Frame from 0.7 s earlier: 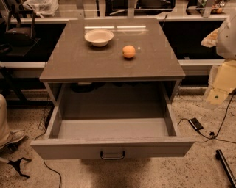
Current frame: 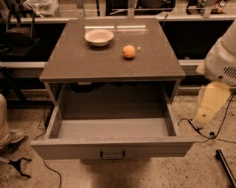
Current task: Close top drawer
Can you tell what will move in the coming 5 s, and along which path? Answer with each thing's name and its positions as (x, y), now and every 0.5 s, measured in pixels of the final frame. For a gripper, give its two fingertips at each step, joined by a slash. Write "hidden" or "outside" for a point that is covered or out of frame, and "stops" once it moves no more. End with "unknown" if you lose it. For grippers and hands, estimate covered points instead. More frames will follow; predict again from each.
gray drawer with black handle: (113, 116) (113, 116) (113, 116) (113, 116) (113, 116) (113, 116) (113, 113) (113, 109) (113, 104) (113, 98) (113, 91)
robot gripper: (198, 127)/(194, 116) (190, 146)/(188, 134) (183, 165)/(182, 152) (177, 172)/(177, 159) (171, 176)/(170, 163) (166, 168)/(164, 157) (163, 162)/(161, 152) (161, 156)/(159, 146) (159, 151)/(157, 141) (153, 139)/(151, 130) (147, 127)/(145, 118)

